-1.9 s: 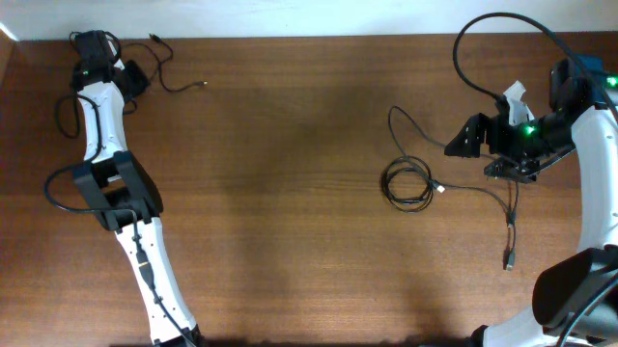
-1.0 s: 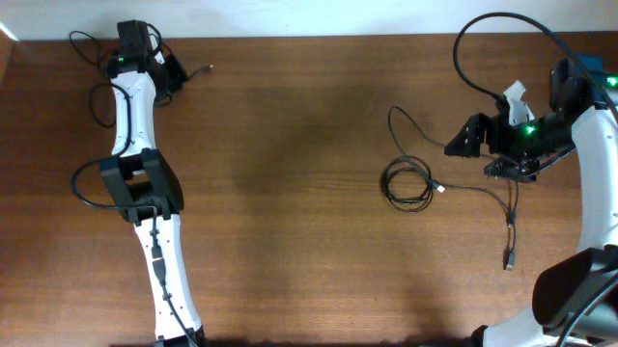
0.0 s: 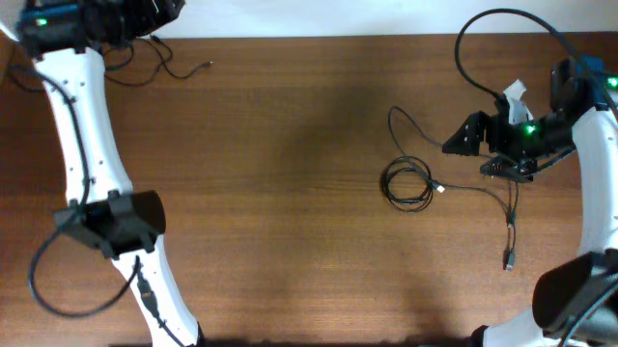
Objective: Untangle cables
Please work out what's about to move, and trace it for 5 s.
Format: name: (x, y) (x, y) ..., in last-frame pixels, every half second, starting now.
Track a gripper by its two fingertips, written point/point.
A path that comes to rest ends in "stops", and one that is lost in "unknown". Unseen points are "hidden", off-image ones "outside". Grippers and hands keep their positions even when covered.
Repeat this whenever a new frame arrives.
thick dark USB cable: (463, 174) (463, 174) (463, 174) (463, 174) (460, 173) (450, 144) (440, 114) (367, 108) (320, 148) (292, 149) (249, 150)
robot's left gripper: (149, 24)/(185, 1) (245, 64)/(281, 57) (354, 95)/(393, 100) (388, 121)/(405, 123) (389, 113)/(390, 113) (430, 84)/(430, 84) (446, 40)/(446, 40) (357, 15)/(357, 15) (312, 76)/(312, 76) (266, 84)/(271, 85) (172, 107)/(195, 105)
robot's right gripper: (445, 149)/(479, 168) (460, 159)/(501, 169) (462, 156)/(504, 166) (462, 157)/(504, 167) (461, 157)/(503, 168) (463, 159)/(506, 171) (463, 159)/(506, 171) (463, 159)/(506, 171) (458, 154)/(497, 166) stops

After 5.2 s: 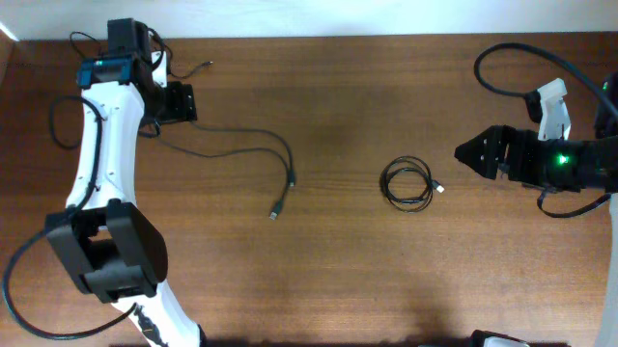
thick dark USB cable: (230, 152) (225, 156) (222, 158) (220, 159) (219, 159) (204, 138) (181, 111) (149, 102) (126, 110) (118, 116) (118, 117)
robot's left gripper: (150, 121)/(193, 114) (139, 143)/(185, 136) (120, 142)/(167, 134) (123, 178)/(161, 168) (124, 178)/(143, 171) (134, 169)/(134, 169) (97, 82)/(97, 82) (40, 63)/(40, 63) (7, 114)/(34, 106) outside/(36, 119) (60, 119)/(91, 109)

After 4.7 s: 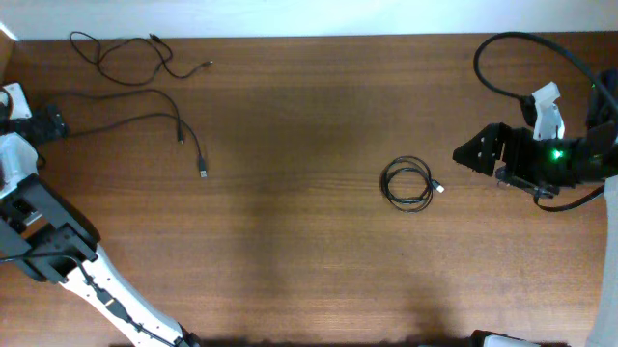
robot's left gripper: (17, 133)/(60, 119) (111, 100)/(125, 94) (186, 131)/(186, 131) (179, 117)/(179, 117) (164, 86)/(170, 82) (214, 103)/(244, 90) (271, 92)/(311, 94) (354, 143)/(383, 154) (364, 169)/(387, 179) (368, 161)/(391, 172) (366, 163)/(383, 171)
robot's right gripper: (456, 155)/(494, 172) (450, 148)/(488, 164) (421, 151)/(461, 162) (421, 151)/(460, 162) (421, 148)/(460, 158) (420, 144)/(459, 155) (450, 144)/(489, 164) (490, 154)/(529, 181) (488, 157)/(528, 184) (459, 157)/(501, 177) (459, 157)/(502, 177)

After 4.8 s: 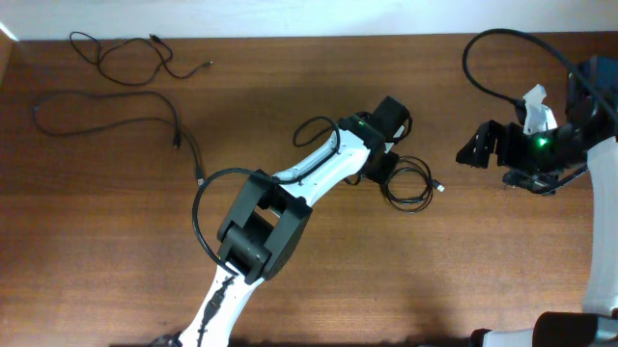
black cable with silver USB plug: (408, 184) (408, 184) (408, 184) (406, 183) (401, 181) (397, 175) (397, 161) (384, 170) (380, 184) stops
robot's left gripper: (367, 164)/(384, 172) (364, 163)/(383, 172) (375, 155)/(396, 164) (367, 163)/(385, 171) (359, 159)/(373, 166) (359, 168)/(359, 168) (380, 114)/(380, 114) (389, 96)/(389, 96) (366, 95)/(391, 109) (322, 109)/(344, 118) (334, 141)/(350, 148)
robot's right gripper: (459, 158)/(502, 177) (459, 157)/(502, 177) (459, 156)/(502, 175) (458, 156)/(500, 176) (458, 157)/(500, 177) (451, 170)/(492, 190) (452, 162)/(492, 183) stops

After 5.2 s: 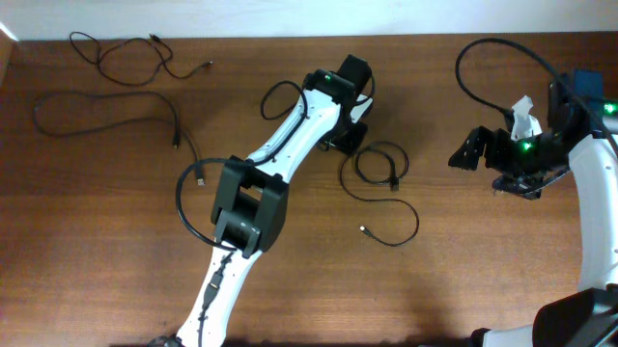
black cable with silver USB plug: (380, 184) (379, 183) (377, 182) (394, 169) (419, 151) (433, 147) (443, 145) (399, 118) (388, 119) (236, 113) (283, 132)
robot's left gripper: (337, 143)/(353, 150) (339, 152)/(349, 156) (339, 153)/(346, 156) (353, 154)/(353, 154) (413, 110)/(413, 110) (418, 115)/(418, 115) (419, 108)/(419, 108) (308, 89)/(308, 89) (277, 86)/(277, 86) (219, 76)/(219, 76) (375, 95)/(375, 95)
robot's right gripper: (452, 162)/(491, 183) (452, 162)/(492, 183) (452, 162)/(492, 183) (452, 158)/(492, 179) (447, 148)/(483, 170) (439, 126)/(467, 148) (475, 138)/(517, 165) (503, 151)/(545, 183) (473, 126)/(494, 152) (531, 160)/(565, 200) (488, 140)/(515, 171)

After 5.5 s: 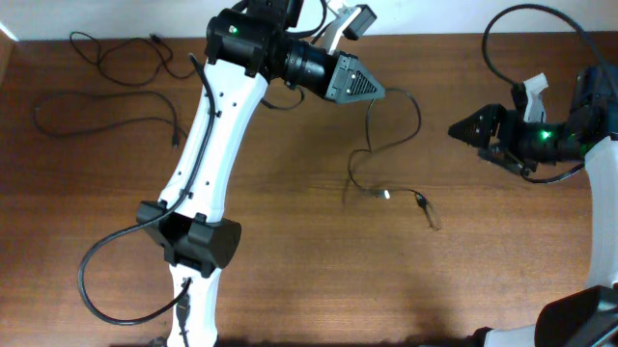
black cable with silver USB plug: (390, 158) (406, 171) (418, 173) (420, 170) (426, 159) (435, 147) (439, 152) (443, 157) stops
robot's left gripper: (382, 91)/(382, 91) (388, 99)/(388, 99) (407, 105)/(407, 105) (409, 105)/(409, 105) (343, 98)/(368, 101) (321, 94)/(362, 101) (373, 100)/(400, 111) (401, 100)/(416, 119) (431, 124)/(441, 144) (435, 118)/(444, 135) (440, 119)/(444, 127)
robot's right gripper: (451, 130)/(477, 150) (449, 130)/(469, 138) (431, 136)/(455, 124) (444, 130)/(444, 130) (452, 121)/(452, 121) (471, 106)/(471, 106) (488, 103)/(488, 103) (479, 105)/(479, 105) (476, 106)/(476, 106) (474, 116)/(474, 116) (474, 116)/(474, 116)

